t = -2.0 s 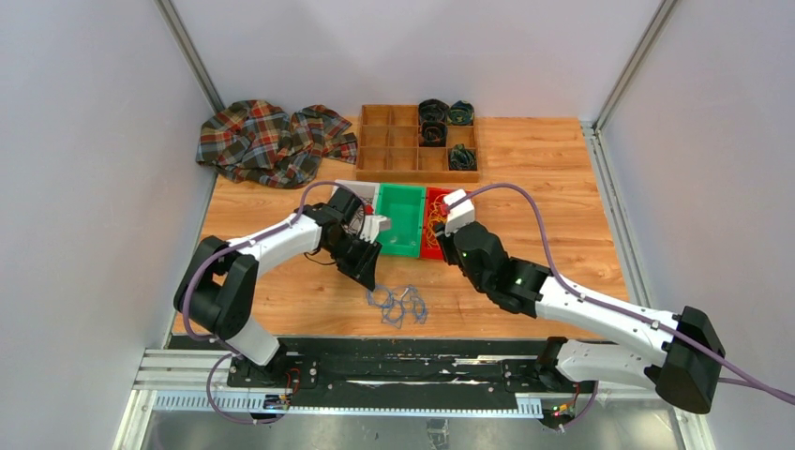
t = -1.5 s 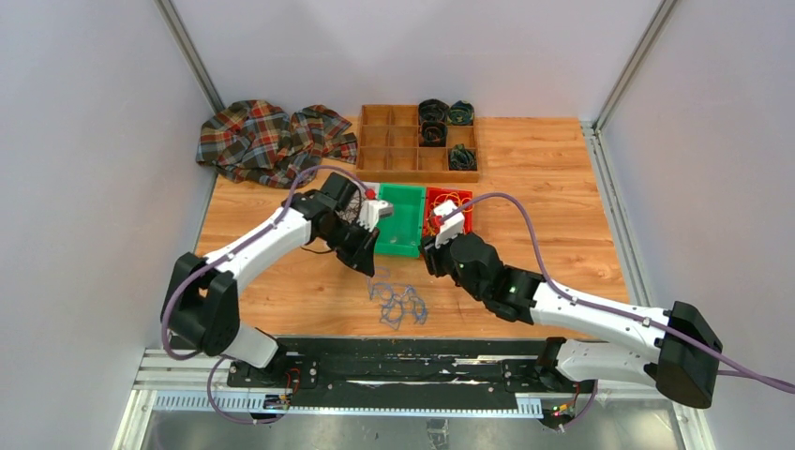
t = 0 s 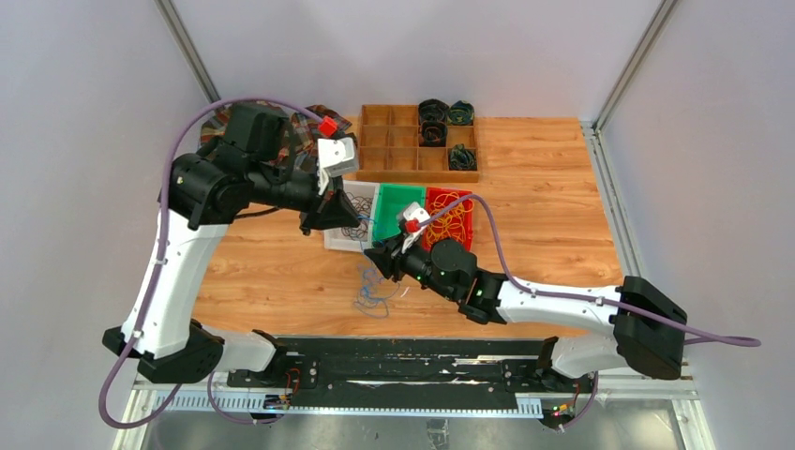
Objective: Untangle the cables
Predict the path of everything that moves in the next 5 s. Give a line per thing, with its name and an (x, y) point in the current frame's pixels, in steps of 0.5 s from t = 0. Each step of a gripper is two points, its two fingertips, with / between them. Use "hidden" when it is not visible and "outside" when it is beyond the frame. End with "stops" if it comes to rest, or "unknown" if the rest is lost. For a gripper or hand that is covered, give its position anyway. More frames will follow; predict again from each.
blue cable: (366, 259) (355, 231) (355, 218) (344, 221) (337, 225) (339, 228) (340, 219) (340, 207) (339, 200) (346, 197) (367, 192)
blue cable: (380, 300) (407, 307) (407, 306) (400, 262) (396, 230) (397, 228) (397, 227) hidden hidden hidden (397, 227)
blue cable: (369, 298) (362, 291) (360, 288) (351, 294) (346, 297) (353, 293) (351, 288) (352, 284) (356, 291) stops
robot's left gripper: (361, 222)/(361, 222) (342, 189)/(342, 189) (341, 183)/(341, 183) (330, 188)/(330, 188) (325, 196)/(325, 196) (327, 202)/(327, 202) (329, 188)/(329, 188) (325, 170)/(325, 170) (319, 166)/(319, 166) (320, 167)/(320, 167) (351, 157)/(351, 157)
robot's right gripper: (365, 250)/(371, 244) (404, 282)/(412, 277) (411, 282)/(429, 272) (415, 285)/(416, 284) (408, 208)/(408, 207) (400, 205)/(411, 198) (378, 226)/(399, 203) (343, 267)/(358, 239) (347, 246)/(348, 243) (367, 198)/(375, 189) (402, 217)/(423, 202)

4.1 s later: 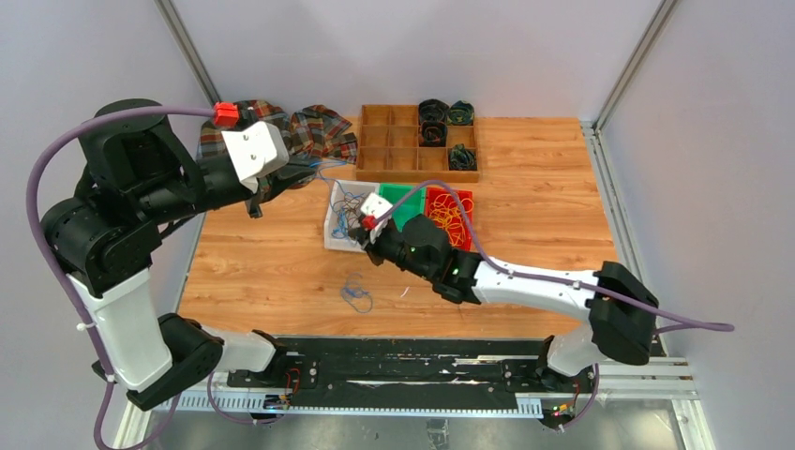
blue cable: (338, 199) (349, 196) (378, 189) (399, 191) (400, 208) (399, 221) (399, 225) hidden (399, 225) stops
blue cable: (356, 295) (356, 295) (356, 295) (356, 295) (356, 295) (356, 295) (356, 295) (356, 295) (356, 295) (352, 285) (383, 242)
robot's left gripper: (316, 167)/(316, 167) (325, 166)/(325, 166) (365, 153)/(365, 153) (399, 149)/(399, 149) (398, 160)/(398, 160) (394, 182)/(394, 182) (379, 188)/(394, 216) (293, 144)/(325, 176) (267, 187)/(298, 212) (269, 200)/(299, 223) (269, 194)/(300, 215)
robot's right gripper: (349, 231)/(350, 230) (377, 219)/(393, 202) (414, 215)/(436, 202) (443, 217)/(467, 207) (454, 211)/(480, 203) (457, 209)/(484, 201) (448, 206)/(478, 196) (399, 236)/(425, 218) (358, 296)/(375, 275) (358, 284)/(358, 283) (398, 195)/(399, 195)

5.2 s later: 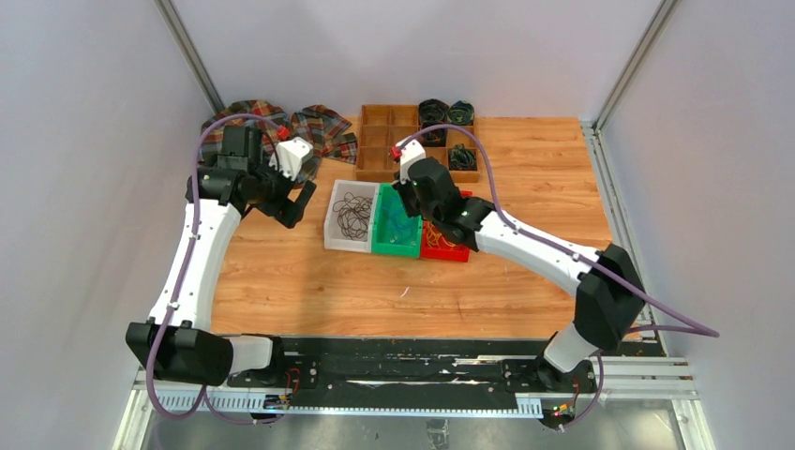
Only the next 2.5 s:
robot's left gripper: (271, 195)/(302, 216) (271, 192)/(303, 211) (277, 200)/(310, 209) (288, 224)/(319, 232) (281, 215)/(314, 221) (281, 215)/(313, 220)
robot's right gripper: (403, 192)/(404, 191) (397, 197)/(419, 184) (498, 180)/(529, 180) (559, 233)/(585, 241) (534, 237)/(562, 241) (532, 228)/(561, 231)

